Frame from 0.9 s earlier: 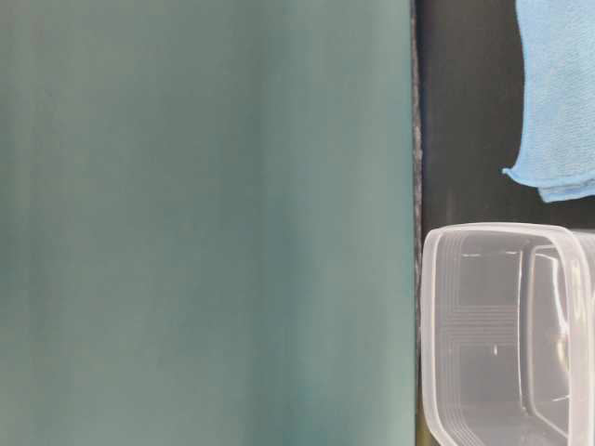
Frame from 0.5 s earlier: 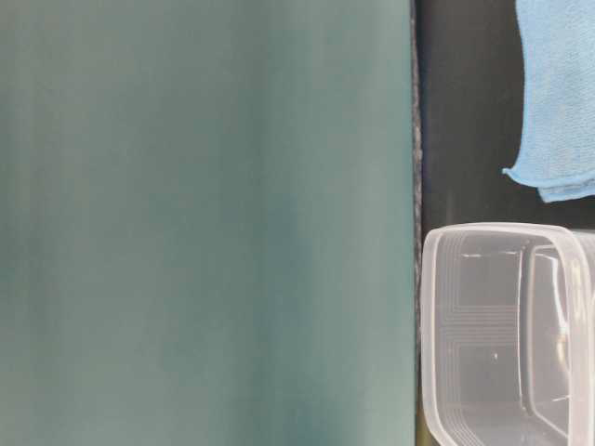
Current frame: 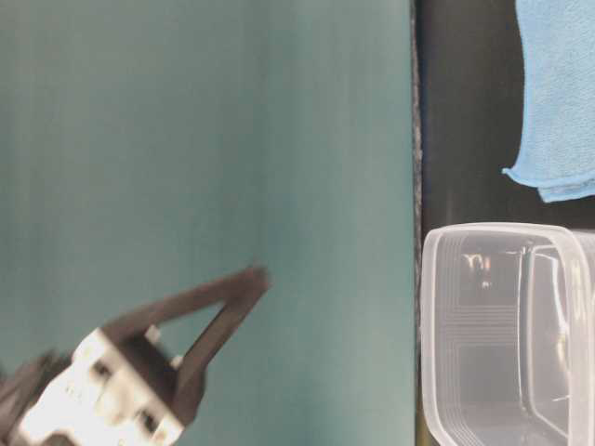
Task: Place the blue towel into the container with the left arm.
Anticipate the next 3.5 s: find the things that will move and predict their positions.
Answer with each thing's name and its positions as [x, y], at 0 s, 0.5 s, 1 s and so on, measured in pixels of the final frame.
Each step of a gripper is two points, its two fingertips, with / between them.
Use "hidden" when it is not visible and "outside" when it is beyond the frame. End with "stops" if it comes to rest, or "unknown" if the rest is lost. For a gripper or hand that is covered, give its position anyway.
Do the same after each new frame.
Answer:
blue towel: [560, 96] [560, 96] [560, 96] [566, 92] [473, 108] [347, 215] [372, 335] [383, 342]
black robot gripper: [267, 282]/[262, 269] [398, 146]/[392, 131] [593, 86]/[593, 71] [593, 90]/[593, 81] [476, 120]/[475, 114] [319, 248]/[316, 239] [345, 380]/[342, 370] [358, 387]/[354, 376]

